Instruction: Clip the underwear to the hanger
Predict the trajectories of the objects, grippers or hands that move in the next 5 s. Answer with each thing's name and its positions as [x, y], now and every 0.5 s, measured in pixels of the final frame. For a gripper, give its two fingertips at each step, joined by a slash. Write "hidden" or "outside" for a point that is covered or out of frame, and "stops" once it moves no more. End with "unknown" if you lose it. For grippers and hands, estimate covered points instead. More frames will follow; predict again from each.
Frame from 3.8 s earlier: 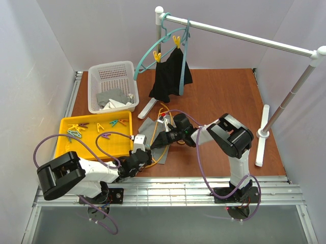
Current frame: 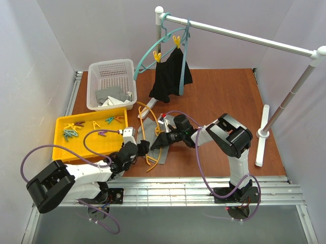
pale blue clothespin: [149, 149] [150, 150] [150, 152] [148, 152] [146, 152] [144, 152] [143, 152] [144, 152] [146, 152] [148, 152] [149, 154]
left gripper: [147, 141]/[150, 144] [147, 137]/[150, 141] [147, 137]/[150, 141] [146, 138]/[149, 142] [145, 138]/[148, 143] [143, 140]/[146, 144] [142, 141]/[145, 144] [144, 141]/[146, 144] [147, 141]/[149, 144] [150, 142]/[151, 144] [153, 142]/[154, 144]
right gripper: [150, 148]/[152, 150] [152, 150]/[153, 152] [152, 152]/[153, 154] [150, 151]/[151, 153] [148, 151]/[149, 153] [146, 151]/[147, 153] [145, 151]/[146, 154] [146, 152]/[147, 154] [148, 152]/[149, 154] [149, 152]/[151, 154] [151, 154]/[152, 156]

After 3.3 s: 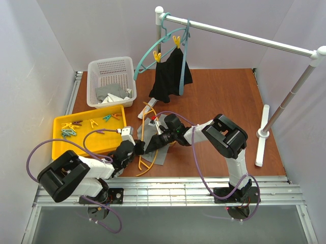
orange hanger: [151, 139] [154, 138] [155, 137] [156, 138] [156, 140] [160, 139] [173, 137] [181, 138] [185, 139] stops
pale blue clothespin: [144, 152] [146, 152] [147, 152] [149, 153] [150, 155] [154, 152] [162, 147] [169, 147] [173, 148] stops
left gripper: [143, 141]/[145, 144] [146, 141]/[148, 144] [149, 142]/[150, 144] [152, 142]/[153, 144] [155, 142]/[156, 144] [157, 142]/[158, 145] [156, 144]/[157, 146] [159, 152]/[160, 155] [162, 161]/[163, 163] [162, 165]/[164, 169] [160, 166]/[162, 170]
right gripper: [145, 151]/[146, 154] [147, 152]/[148, 154] [149, 152]/[150, 154] [150, 153]/[152, 155] [152, 155]/[154, 157] [156, 152]/[157, 154] [165, 147]/[166, 149] [171, 148]/[172, 150] [175, 149]/[176, 151] [176, 149]/[177, 151] [176, 151]/[177, 153]

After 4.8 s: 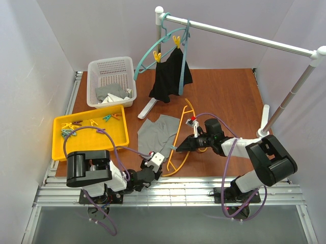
orange hanger: [185, 139] [184, 144] [180, 149] [178, 151] stops
pale blue clothespin: [174, 148] [174, 153] [170, 159] [168, 160] [167, 161] [166, 162] [167, 162] stops
yellow clothespin: [93, 123] [93, 123] [93, 123] [93, 123] [93, 123] [94, 124] [96, 125] [98, 127] [100, 129] [102, 130] [104, 132]
left gripper: [160, 166]/[162, 171] [159, 166]/[161, 169] [160, 165]/[162, 169] [160, 165]/[162, 170] [160, 165]/[162, 170] [157, 162]/[159, 167] [152, 157]/[154, 162] [147, 152]/[149, 157] [142, 147]/[145, 152] [137, 143]/[140, 147] [132, 138]/[135, 142]
right gripper: [176, 149]/[177, 151] [176, 154]/[177, 156] [172, 160]/[173, 162] [171, 161]/[172, 163] [169, 162]/[170, 164] [169, 158]/[170, 161] [170, 152]/[170, 155] [171, 146]/[170, 150] [172, 140]/[170, 145] [173, 134]/[170, 139] [174, 128]/[170, 134]

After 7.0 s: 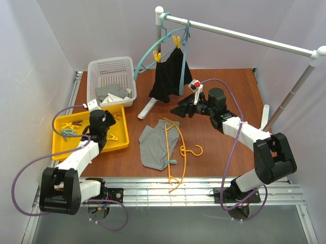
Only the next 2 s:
left gripper: [113, 118]/[116, 123] [115, 118]/[118, 124] [116, 114]/[119, 121] [118, 108]/[122, 117] [120, 109]/[123, 119]

